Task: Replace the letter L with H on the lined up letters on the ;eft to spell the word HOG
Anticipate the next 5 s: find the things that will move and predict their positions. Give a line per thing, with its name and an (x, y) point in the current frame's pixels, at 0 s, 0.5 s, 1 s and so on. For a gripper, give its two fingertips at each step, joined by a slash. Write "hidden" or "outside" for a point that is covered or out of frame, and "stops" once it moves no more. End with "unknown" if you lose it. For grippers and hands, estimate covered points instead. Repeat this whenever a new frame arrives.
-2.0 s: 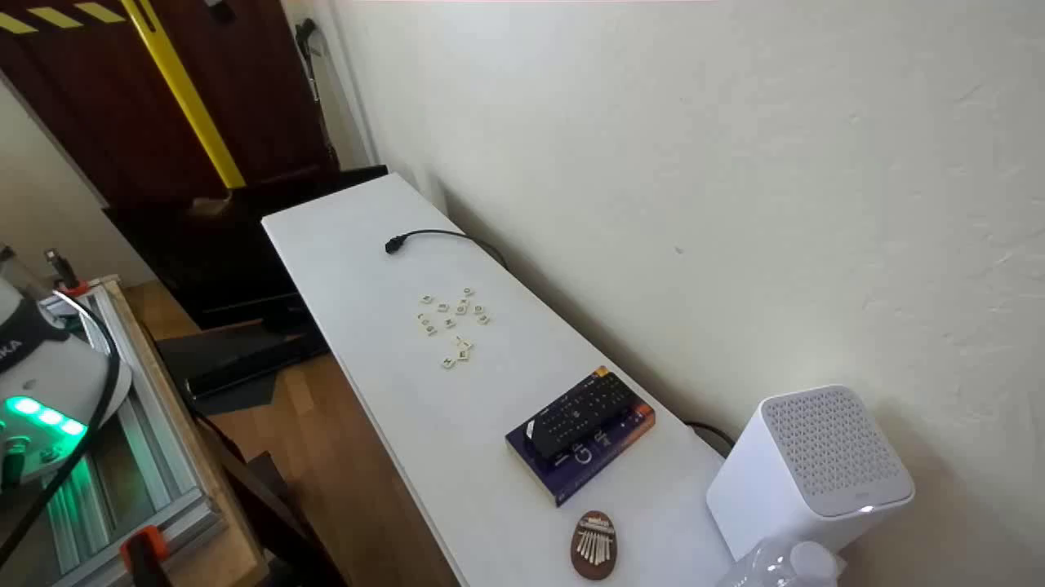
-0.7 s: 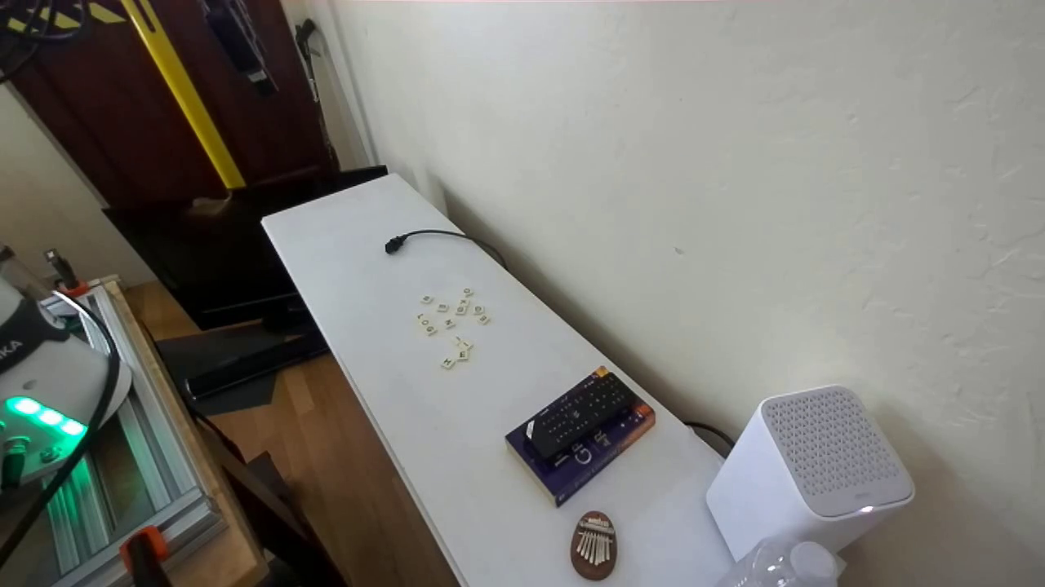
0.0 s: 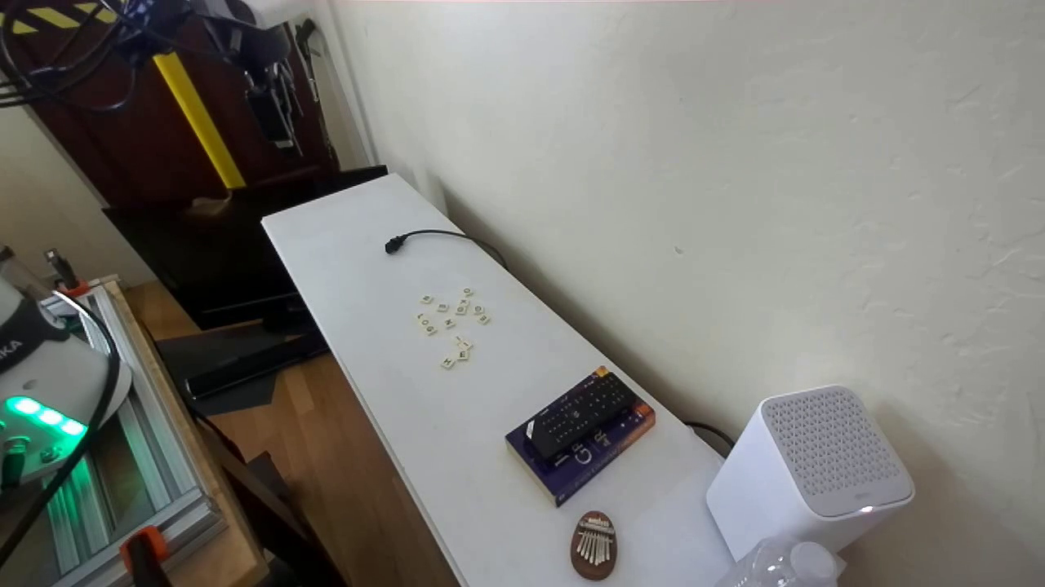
gripper: (297, 157)/(299, 120) (329, 188)/(332, 149) (333, 197)/(336, 159) (333, 197)/(337, 158) (334, 198)/(338, 160) (335, 210)/(341, 171) (332, 230)/(339, 192) (354, 251)/(354, 212) (361, 267)/(358, 229) (359, 269)/(354, 232) (369, 280)/(359, 245)

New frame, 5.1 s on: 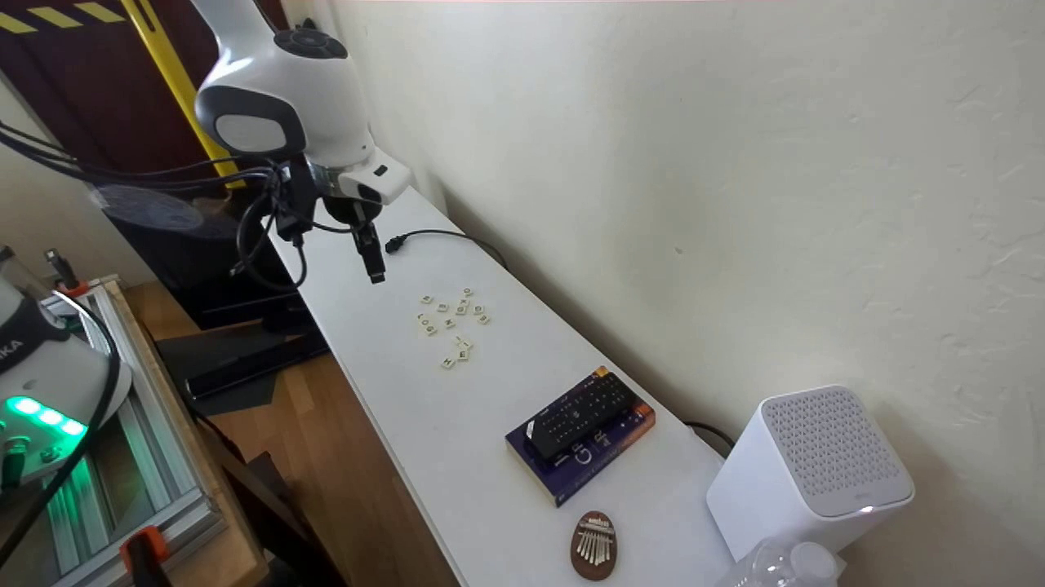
gripper: (379, 281)/(368, 247) (398, 294)/(386, 262) (403, 305)/(397, 289) (410, 304)/(410, 304) (415, 309)/(415, 309) (414, 312)/(414, 312) (413, 314)/(413, 314) (415, 316)/(415, 316) (417, 313)/(417, 313) (418, 306)/(418, 305) (418, 302)/(418, 302)

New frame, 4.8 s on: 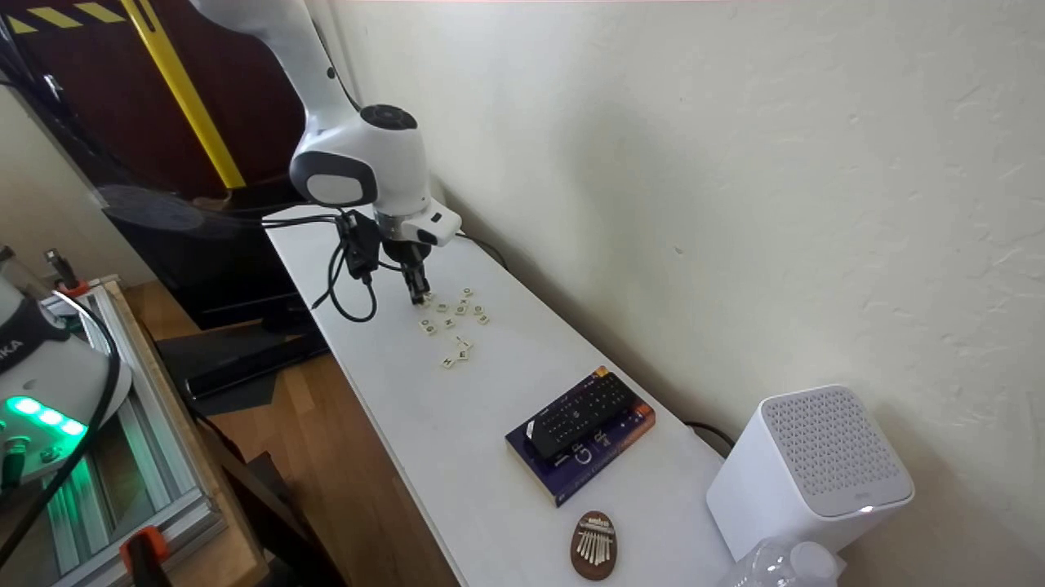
cream letter tile H: (447, 362) (447, 362) (447, 362) (447, 362) (447, 362) (447, 362) (447, 362) (447, 362) (445, 362) (433, 358) (418, 351)
gripper: (418, 303)/(418, 303) (418, 298)/(418, 298) (420, 287)/(420, 287) (420, 308)/(420, 307) (422, 338)/(422, 338) (425, 347)/(424, 347) (439, 354)/(439, 354) (445, 362)/(445, 362) (443, 363)/(443, 363) (430, 359)/(430, 359) (415, 354)/(415, 353)

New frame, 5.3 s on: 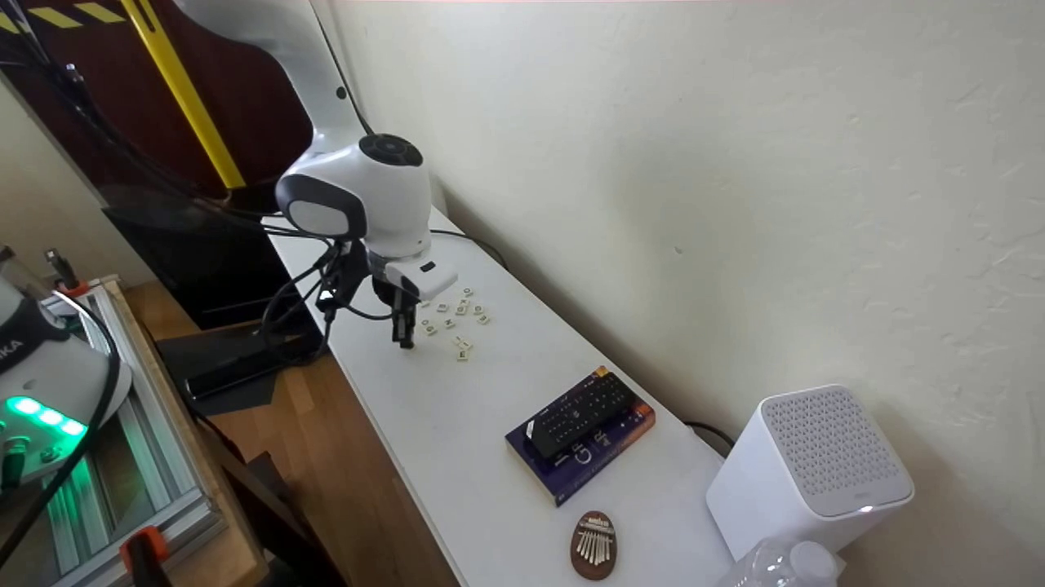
cream letter tile H: (408, 347) (401, 335) (398, 326) (405, 322) (414, 320) (419, 319) stops
gripper: (407, 348)/(407, 347) (397, 334)/(397, 333) (392, 323)/(392, 323) (397, 320)/(397, 320) (407, 319)/(407, 319) (414, 318)/(414, 318) (417, 317)/(417, 317) stops

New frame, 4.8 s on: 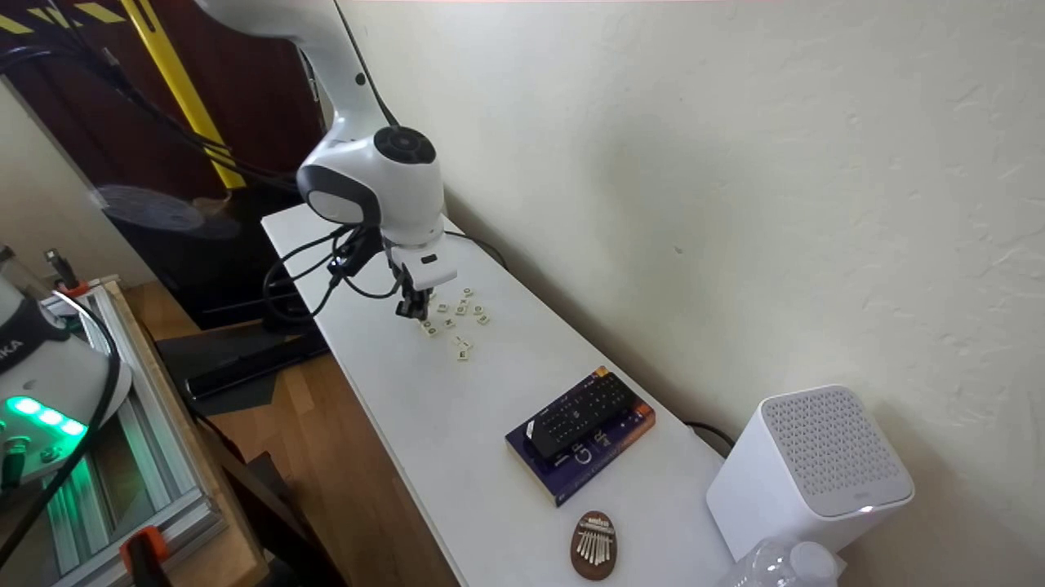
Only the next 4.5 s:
gripper: (421, 319)/(421, 318) (421, 314)/(421, 313) (421, 313)/(422, 312) (419, 320)/(423, 302) (423, 331)/(427, 294) (425, 332)/(418, 297) (428, 328)/(415, 297) (427, 324)/(411, 294) (424, 318)/(408, 288) (420, 311)/(405, 280)

